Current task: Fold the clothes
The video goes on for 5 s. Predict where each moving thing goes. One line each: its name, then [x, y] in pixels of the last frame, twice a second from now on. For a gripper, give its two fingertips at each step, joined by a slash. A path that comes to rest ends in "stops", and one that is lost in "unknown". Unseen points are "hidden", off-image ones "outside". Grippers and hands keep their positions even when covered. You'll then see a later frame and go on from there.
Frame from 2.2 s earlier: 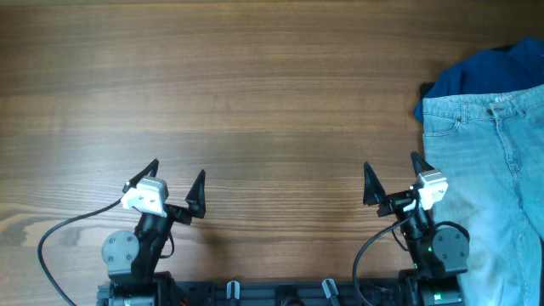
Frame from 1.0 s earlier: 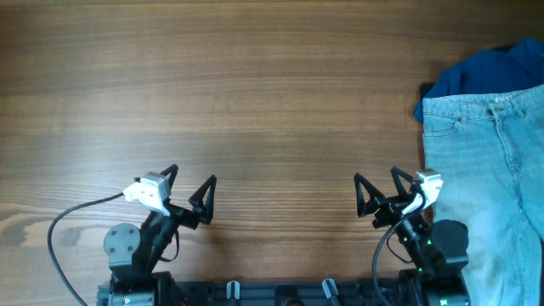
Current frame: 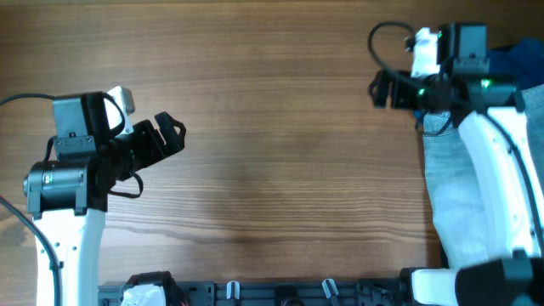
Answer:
light blue denim shorts: [493, 200] [493, 200] [495, 193] [422, 176] [323, 160] [319, 159] [293, 161] [253, 177] stops
robot's left gripper: [144, 147]/[183, 128] [145, 149]/[184, 130] [145, 149]/[184, 130] [145, 151]/[184, 132] [124, 161]/[170, 147] [150, 152]/[157, 150] [149, 157]/[160, 153] [150, 159]/[159, 156] [168, 142]/[168, 142] [164, 173]/[164, 173] [167, 147]/[167, 147]
robot's right gripper: [374, 87]/[417, 90] [414, 97]/[441, 110] [433, 104]/[434, 104] [371, 57]/[372, 57] [204, 139]/[217, 131] [302, 92]/[302, 92] [232, 113]/[232, 113] [258, 94]/[261, 95] [332, 116]/[334, 116] [335, 142]/[345, 144] [334, 121]/[334, 121]

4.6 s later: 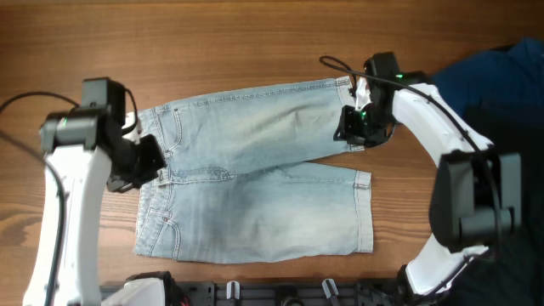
light blue denim shorts: [253, 177] [253, 177] [252, 158] [251, 148] [260, 151] [267, 151] [267, 151] [267, 151] [267, 151] [270, 149] [273, 146]
robot's left gripper: [156, 174]/[157, 174] [176, 153]/[176, 153] [190, 151]/[190, 151] [193, 115]/[194, 115] [157, 127]/[167, 120] [137, 203]/[158, 183] [148, 203]/[159, 191] [160, 194]/[160, 194] [161, 194]/[162, 193] [162, 194]/[162, 193] [165, 176]/[165, 176]
robot's right gripper: [335, 137]/[347, 140] [331, 126]/[331, 126] [322, 120]/[322, 120] [324, 102]/[324, 102] [366, 106]/[374, 110] [374, 114]/[396, 126] [364, 146]/[386, 158] [358, 189]/[380, 203] [350, 231]/[365, 243] [350, 238]/[350, 238] [354, 179]/[361, 184]

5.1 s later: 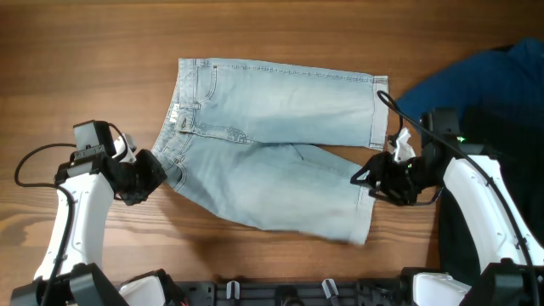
light blue denim shorts: [274, 145] [273, 142] [272, 138] [273, 135] [274, 134] [274, 134] [280, 129] [280, 128] [276, 130] [280, 134] [274, 126]
robot's left gripper: [166, 176]/[166, 176] [166, 177]/[166, 177] [158, 187]/[179, 166] [159, 186]/[180, 164] [151, 198]/[175, 175] [162, 192]/[168, 186] [176, 182]/[177, 182] [177, 183]/[178, 183] [168, 178]/[168, 177] [165, 196]/[165, 196] [155, 150]/[155, 150]
robot's right gripper: [353, 182]/[370, 193] [353, 213]/[358, 216] [355, 169]/[355, 169] [365, 153]/[368, 156] [369, 167]/[383, 175] [362, 175]/[382, 188] [358, 198]/[371, 211] [368, 199]/[369, 200] [377, 198]/[378, 198] [401, 160]/[401, 160] [366, 76]/[367, 76]

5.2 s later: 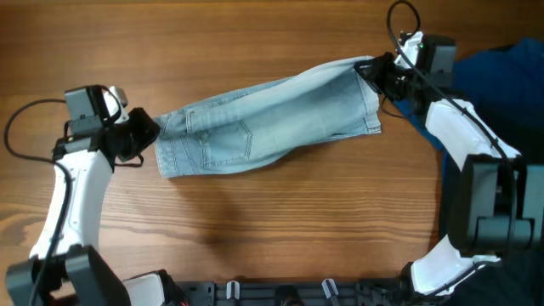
light blue denim shorts: [269, 120] [270, 117] [269, 116] [269, 123] [272, 128] [276, 135] stops
robot's left gripper: [156, 127]/[157, 127] [145, 138]/[176, 118] [148, 168]/[177, 147] [147, 173]/[177, 151] [173, 157]/[173, 157] [163, 176]/[163, 176] [217, 106]/[217, 106] [194, 117]/[194, 117] [192, 119]/[192, 119] [186, 134]/[197, 128] [154, 156]/[181, 134]
robot's right gripper: [357, 65]/[357, 65] [358, 79]/[370, 91] [367, 110]/[367, 111] [380, 117]/[387, 121] [364, 135]/[364, 135] [378, 152]/[379, 152] [358, 104]/[360, 105] [353, 118]/[353, 118] [345, 144]/[348, 145] [355, 159]/[361, 161] [338, 137]/[344, 138]

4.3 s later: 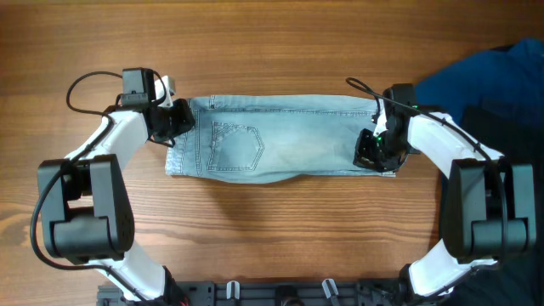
light blue denim shorts: [277, 137] [278, 137] [278, 137] [278, 138] [273, 144] [268, 151] [263, 155] [262, 155] [261, 154] [274, 151] [288, 149]
robot's left gripper: [193, 121]/[194, 120] [156, 143]/[185, 124] [162, 152]/[184, 136] [200, 138]/[201, 137] [143, 135]/[144, 135] [205, 119]/[206, 119] [268, 140]/[283, 136] [258, 132]/[283, 123] [207, 143]/[237, 130] [204, 142]/[237, 130] [201, 140]/[236, 128]
robot's right gripper: [357, 163]/[359, 164] [354, 138]/[361, 139] [332, 144]/[337, 145] [333, 146]/[336, 146] [342, 143]/[345, 144] [343, 140]/[347, 140] [344, 142]/[349, 143] [346, 143]/[352, 144] [293, 153]/[309, 146] [298, 148]/[298, 148] [336, 139]/[336, 139]

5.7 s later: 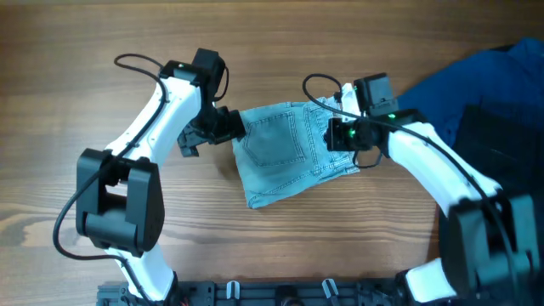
light blue denim shorts: [293, 149] [294, 150] [249, 115] [124, 90] stops
robot's left gripper: [200, 153]/[239, 141] [241, 153]/[262, 143] [218, 109]/[218, 109] [109, 124]/[110, 122] [118, 157]/[130, 124] [115, 164]/[168, 161] [107, 168]/[162, 163] stops
robot's right gripper: [326, 140]/[327, 140] [331, 150]/[331, 151] [346, 137]/[346, 137] [352, 134]/[352, 134] [348, 128]/[355, 128] [358, 107]/[405, 100] [348, 111]/[393, 108] [382, 131]/[432, 124] [380, 162]/[423, 156] [375, 164]/[416, 158] [375, 164]/[416, 158]

